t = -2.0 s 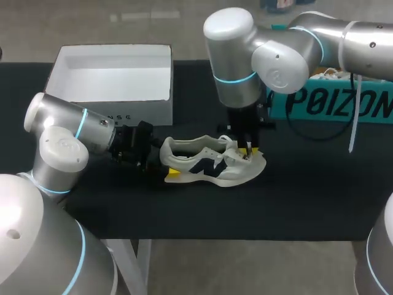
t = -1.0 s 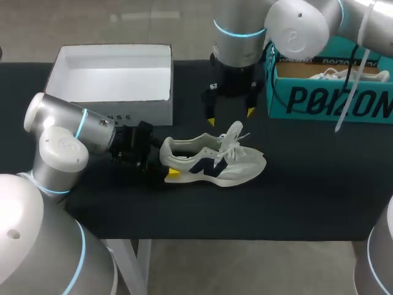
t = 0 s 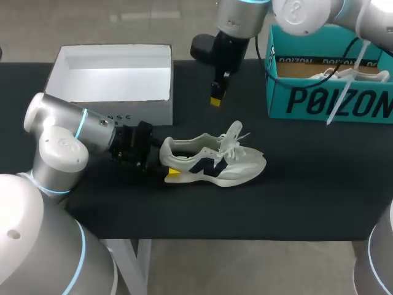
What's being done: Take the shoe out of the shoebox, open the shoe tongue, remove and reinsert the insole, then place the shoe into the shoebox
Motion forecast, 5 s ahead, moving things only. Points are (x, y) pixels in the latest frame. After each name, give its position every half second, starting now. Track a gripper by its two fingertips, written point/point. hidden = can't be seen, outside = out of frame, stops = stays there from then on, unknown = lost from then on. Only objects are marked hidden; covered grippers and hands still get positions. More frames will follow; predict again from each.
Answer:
right gripper: (216, 106)/(222, 98) (214, 106)/(216, 92) (204, 126)/(206, 109) (198, 125)/(200, 116) (200, 138)/(201, 129) (202, 150)/(202, 143) (201, 160)/(202, 152) (200, 169)/(201, 162) (200, 170)/(200, 162) (203, 169)/(203, 162) (203, 169)/(203, 162)

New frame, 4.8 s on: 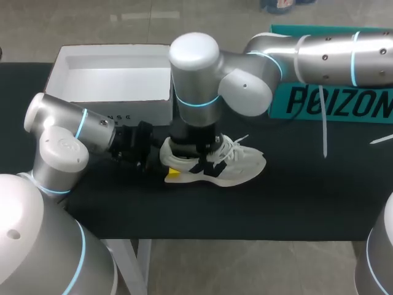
right gripper: (203, 170)/(204, 162) (202, 168)/(203, 160) (205, 164)/(205, 157) (210, 162)/(210, 155) (215, 158)/(215, 150) (214, 155)/(213, 148) (212, 153)/(210, 145) (204, 152)/(202, 143) (200, 152)/(198, 143) (197, 152)/(195, 142) (196, 155)/(193, 146)

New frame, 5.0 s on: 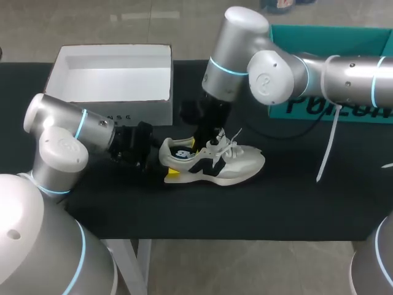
right gripper: (196, 155)/(193, 146) (197, 156)/(195, 148) (199, 157)/(197, 149) (205, 152)/(203, 146) (205, 157)/(203, 150) (205, 161)/(203, 153) (204, 163)/(202, 157) (202, 162)/(201, 156) (204, 159)/(204, 155) (209, 155)/(209, 153) (214, 152)/(214, 149)

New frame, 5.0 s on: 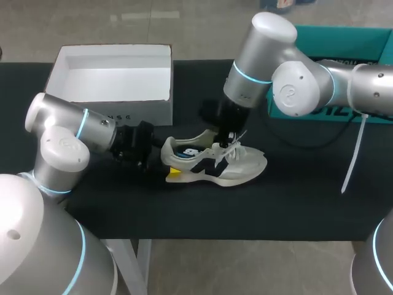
black insole with blue edge: (216, 160) (219, 158) (218, 156) (217, 154) (219, 150) (217, 141) (212, 137) (203, 133) (190, 116) (196, 99) (205, 85)
right gripper: (214, 152)/(214, 149) (220, 149)/(219, 147) (213, 144)/(212, 142) (209, 140)/(208, 138) (213, 139)/(212, 136) (209, 130)/(208, 127) (204, 125)/(202, 122) (196, 122)/(194, 119) (190, 103)/(189, 101) (195, 85)/(194, 83) (201, 71)/(200, 68)

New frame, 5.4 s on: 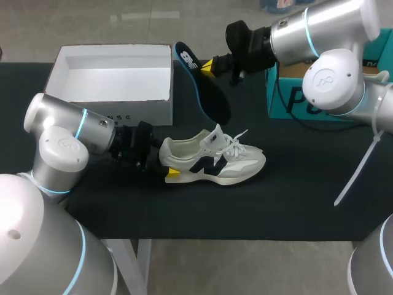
black insole with blue edge: (205, 85) (208, 60) (213, 53) (219, 50) (225, 49) (238, 55) (248, 61) (244, 61) (234, 59) (230, 61) (229, 62)
right gripper: (201, 71)/(200, 68) (207, 45)/(206, 42) (215, 40)/(214, 37) (222, 37)/(221, 34) (230, 35)/(229, 33) (244, 42)/(243, 39) (256, 47)/(254, 44) (253, 47)/(251, 45) (243, 46)/(242, 44) (241, 48)/(241, 46) (241, 49)/(240, 47)

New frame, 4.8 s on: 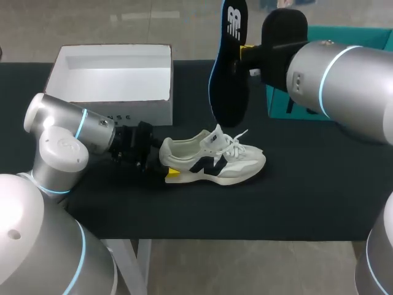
black insole with blue edge: (229, 61) (230, 64) (231, 66) (233, 68) stops
left gripper: (181, 172)/(180, 152) (181, 172)/(180, 152) (181, 172)/(180, 152) (180, 173)/(180, 152) (179, 173)/(179, 153) (176, 174)/(176, 153) (170, 168)/(167, 141) (167, 164)/(168, 137) (163, 160)/(168, 134) stops
right gripper: (241, 49)/(240, 46) (241, 50)/(240, 48) (243, 53)/(242, 50) (246, 55)/(245, 52) (249, 57)/(248, 54) stops

